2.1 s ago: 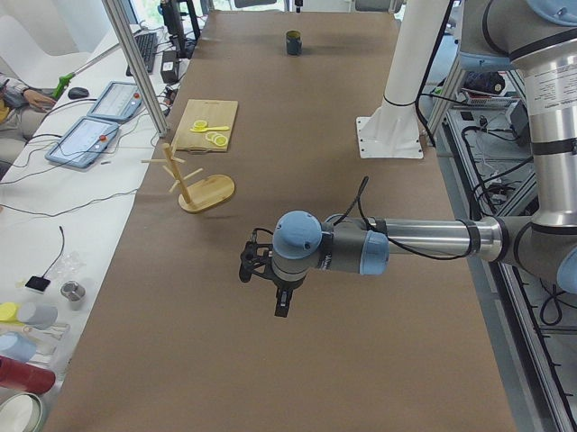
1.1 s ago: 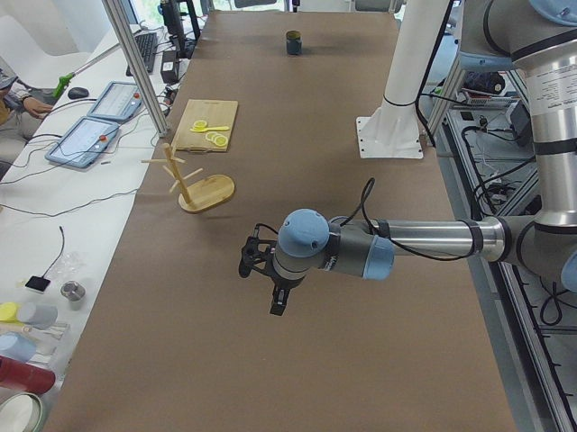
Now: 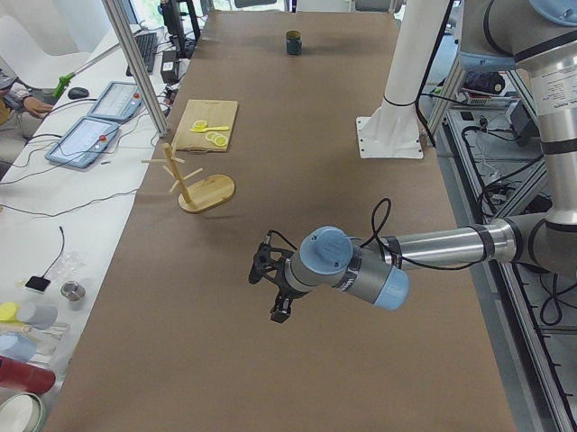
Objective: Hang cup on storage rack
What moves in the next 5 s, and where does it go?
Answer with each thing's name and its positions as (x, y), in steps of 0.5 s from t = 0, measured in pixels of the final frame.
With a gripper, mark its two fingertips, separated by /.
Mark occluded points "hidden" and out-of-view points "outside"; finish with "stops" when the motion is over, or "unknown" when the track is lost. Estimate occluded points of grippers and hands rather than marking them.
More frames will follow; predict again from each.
dark teal cup: (293, 43) (293, 43) (293, 43) (293, 43) (290, 44) (285, 46) (280, 47) (278, 62) (283, 88) (290, 109) (293, 115)
robot's left gripper: (274, 312)/(284, 279) (275, 312)/(284, 279) (277, 314)/(286, 281) (277, 314)/(287, 281) (277, 314)/(287, 281) (279, 315)/(288, 282) (280, 314)/(289, 281) (279, 309)/(289, 276) (276, 303)/(287, 270) (273, 292)/(286, 261) (269, 278)/(281, 247)
robot's right gripper: (293, 13)/(294, 7) (294, 18)/(294, 13) (293, 25)/(293, 19) (294, 33)/(294, 26) (294, 36)/(294, 30) (292, 37)/(292, 35) (283, 37)/(283, 37) (275, 53)/(275, 53) (284, 81)/(284, 81) (292, 105)/(293, 105) (294, 111)/(294, 111)

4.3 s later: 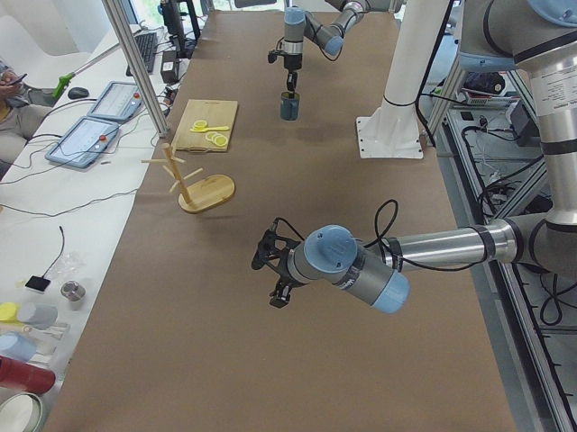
dark teal cup: (289, 106) (292, 113) (294, 119) (295, 123) (295, 124) (294, 125) hidden hidden (294, 125) stops
robot's left gripper: (274, 296)/(286, 264) (270, 283)/(283, 252) (268, 276)/(281, 244) (261, 261)/(277, 233) (244, 215)/(260, 190) (238, 169)/(255, 148) (255, 145)/(273, 129) (275, 130)/(293, 116) (292, 133)/(308, 123) stops
robot's right gripper: (290, 98)/(291, 98) (294, 110)/(294, 110) (295, 112)/(295, 111) (293, 114)/(293, 114) (294, 117)/(292, 111) (288, 104)/(285, 95) (277, 79)/(275, 71) (272, 67)/(271, 58) (269, 61)/(267, 52) (268, 51)/(266, 43) (269, 49)/(266, 40)

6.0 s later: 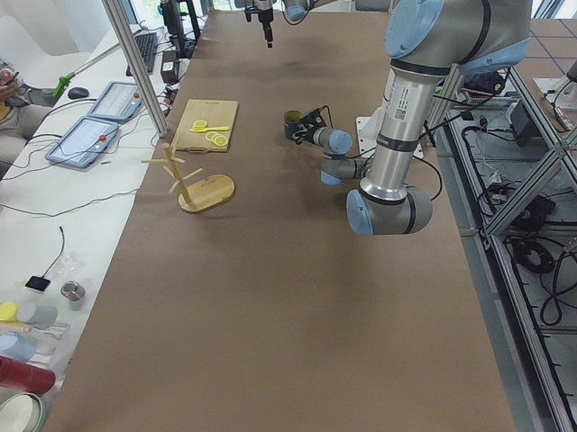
dark teal cup: (294, 125) (293, 122) (291, 119) (276, 110) (254, 111) (231, 113) (212, 113) (199, 111) (190, 113) (185, 119) (181, 126)
robot's left gripper: (294, 133)/(303, 126) (296, 128)/(301, 125) (297, 123)/(301, 120) (284, 115)/(287, 111) (260, 116)/(262, 111) (239, 119)/(238, 114) (223, 120)/(220, 115) (208, 120)/(204, 116) (198, 119)/(194, 116) (193, 127)/(189, 125) (191, 133)/(187, 130)

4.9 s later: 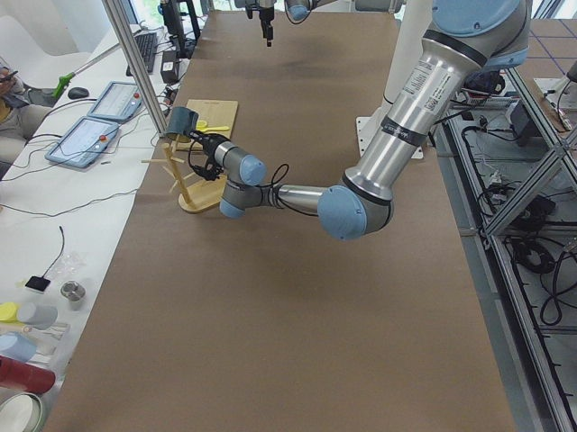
dark teal cup: (181, 124) (180, 130) (179, 135) (179, 140) (180, 142) stops
robot's left gripper: (191, 131)/(187, 129) (188, 137)/(183, 135) (188, 145)/(183, 144) (188, 147)/(183, 145) (190, 151)/(181, 148) (202, 157)/(182, 150) (219, 165)/(204, 151) (226, 180)/(224, 156) (208, 204)/(219, 177) (182, 233)/(196, 206) (178, 270)/(189, 243)
robot's right gripper: (269, 47)/(265, 39) (269, 47)/(265, 39) (268, 46)/(265, 38) (268, 46)/(264, 38) (268, 45)/(264, 37) (268, 45)/(264, 37) (269, 45)/(264, 37) (268, 45)/(264, 37) (267, 40)/(263, 31) (266, 36)/(263, 27) (268, 34)/(266, 25)

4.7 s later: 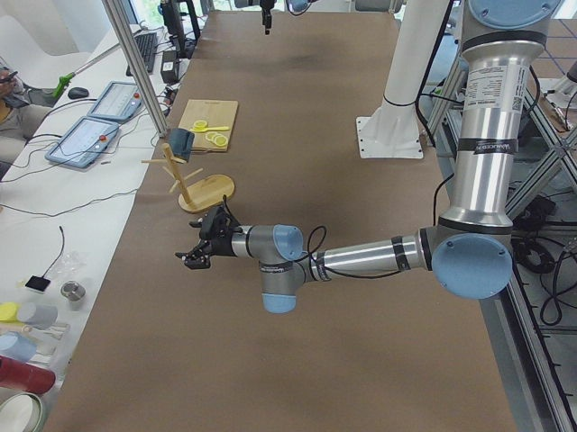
robot's left gripper: (177, 256)/(190, 228) (181, 275)/(191, 247) (204, 278)/(212, 248) (229, 286)/(235, 256) (251, 295)/(255, 264) (269, 310)/(274, 279) (285, 321)/(288, 290) (286, 317)/(288, 286) (283, 316)/(285, 285) stops
robot's right gripper: (267, 34)/(264, 25) (268, 34)/(266, 25) (269, 33)/(267, 25) (273, 26)/(272, 18) (279, 20)/(278, 12) (283, 15)/(282, 7) stops

